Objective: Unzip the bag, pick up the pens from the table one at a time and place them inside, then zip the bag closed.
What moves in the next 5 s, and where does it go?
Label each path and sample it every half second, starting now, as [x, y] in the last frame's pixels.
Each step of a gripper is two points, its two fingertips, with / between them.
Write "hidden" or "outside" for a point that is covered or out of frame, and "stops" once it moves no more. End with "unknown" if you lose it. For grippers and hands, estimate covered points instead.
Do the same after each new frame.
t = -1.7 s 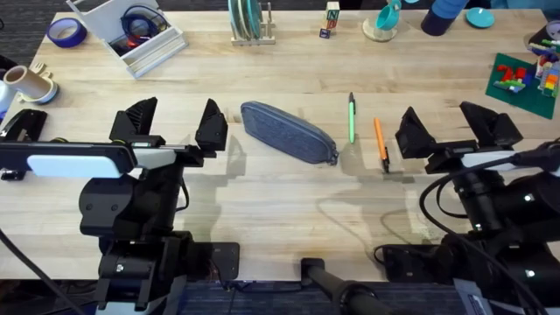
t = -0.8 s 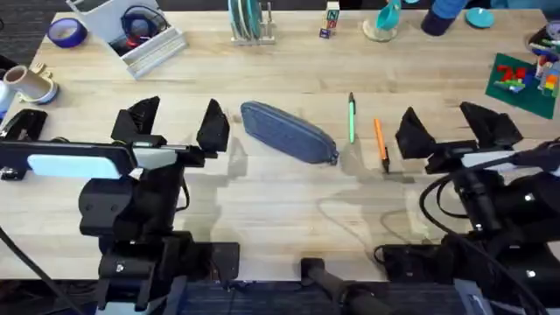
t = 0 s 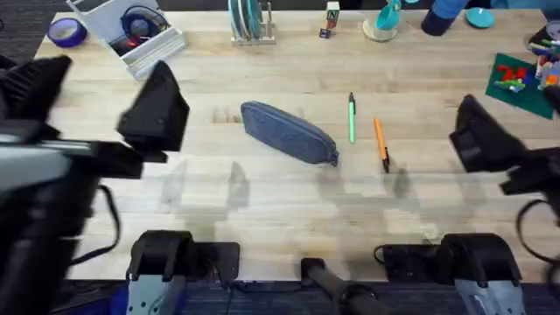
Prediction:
robot's left gripper: [68, 58]/[153, 61] [23, 13]/[128, 22] [59, 24]/[149, 32] [65, 32]/[152, 41] [94, 37]/[174, 73] [185, 36]/[221, 92] [192, 47]/[210, 104] [215, 62]/[213, 111] [225, 77]/[218, 118] [231, 83]/[224, 120] [247, 90]/[238, 124]
robot's right gripper: [474, 97]/[546, 89] [496, 106]/outside stops

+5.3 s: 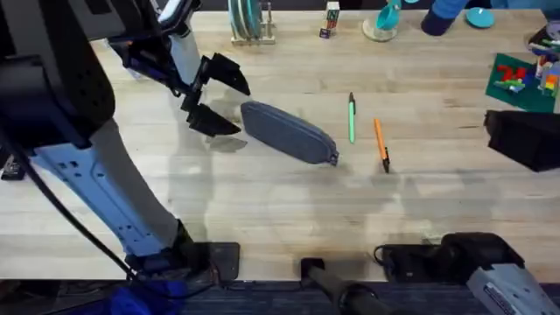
robot's left gripper: [250, 94]/[241, 126] [257, 93]/[248, 125] [258, 94]/[248, 126] [255, 104]/[252, 113] [254, 108]/[254, 108] stops
robot's right gripper: [496, 109]/outside [496, 109]/outside [496, 109]/outside [496, 109]/outside [487, 130]/outside [463, 171]/[519, 119] [430, 187]/[463, 128] [385, 178]/[406, 130] [371, 184]/[388, 140] [367, 179]/[385, 137] [352, 175]/[364, 136]

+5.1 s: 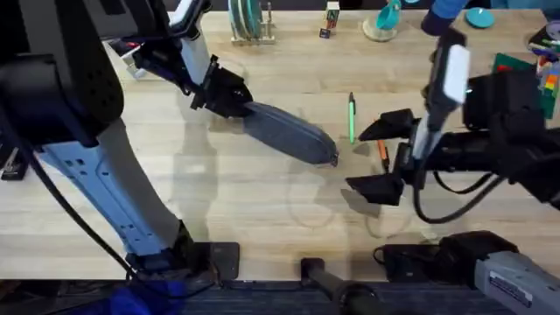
robot's right gripper: [348, 177]/[360, 139] [337, 176]/[351, 141] [328, 173]/[344, 139] [326, 172]/[342, 139] [325, 172]/[342, 140] [325, 173]/[342, 140] [334, 156]/[334, 156] [334, 156]/[334, 156] [334, 155]/[334, 155] [340, 143]/[340, 143] [340, 143]/[340, 143]

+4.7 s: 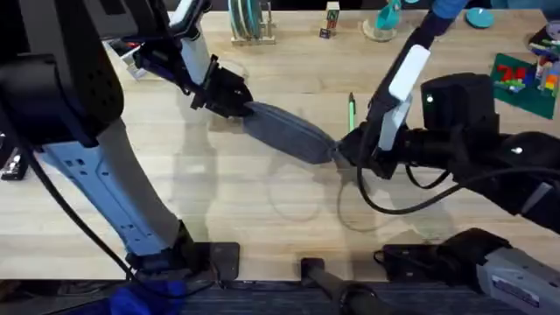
robot's right gripper: [340, 143]/[340, 143] [340, 143]/[340, 143] [337, 138]/[337, 138] [335, 126]/[335, 126] [334, 124]/[334, 124] [314, 113]/[314, 113] [308, 111]/[309, 111] [299, 105]/[299, 105] [285, 103]/[285, 103] [275, 100]/[276, 100] [261, 95]/[261, 95]

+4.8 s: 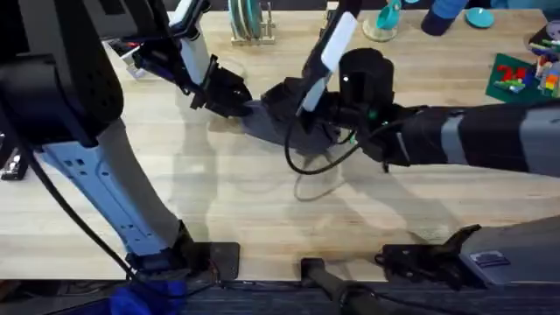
robot's left gripper: [254, 107]/[254, 107] [254, 107]/[254, 107] [254, 108]/[254, 108] [254, 107]/[254, 108] [258, 92]/[249, 124] [258, 91]/[249, 124] [255, 98]/[245, 129] [225, 74]/[216, 110] [203, 45]/[208, 96] [211, 44]/[220, 104] [215, 46]/[223, 105]
robot's right gripper: [265, 97]/[265, 97] [256, 94]/[256, 94] [253, 98]/[259, 88] [244, 108]/[264, 73] [244, 109]/[264, 74] [244, 109]/[264, 74] [246, 106]/[267, 70] [283, 105]/[309, 68] [310, 118]/[336, 78] [325, 120]/[352, 76] [330, 128]/[356, 84]

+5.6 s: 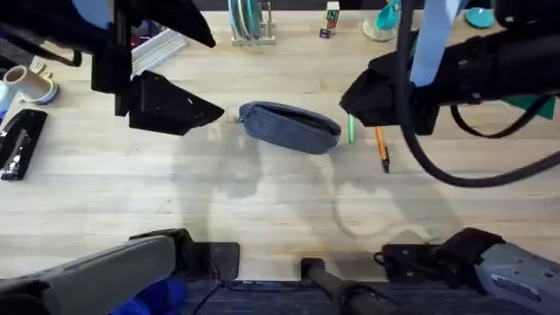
robot's right gripper: [342, 100]/[342, 100] [328, 106]/[328, 106] [325, 121]/[325, 121] [321, 123]/[321, 123] [316, 120]/[316, 120] [312, 124]/[312, 124] [311, 127]/[311, 127] [310, 130]/[312, 124] [304, 144]/[316, 112] stops

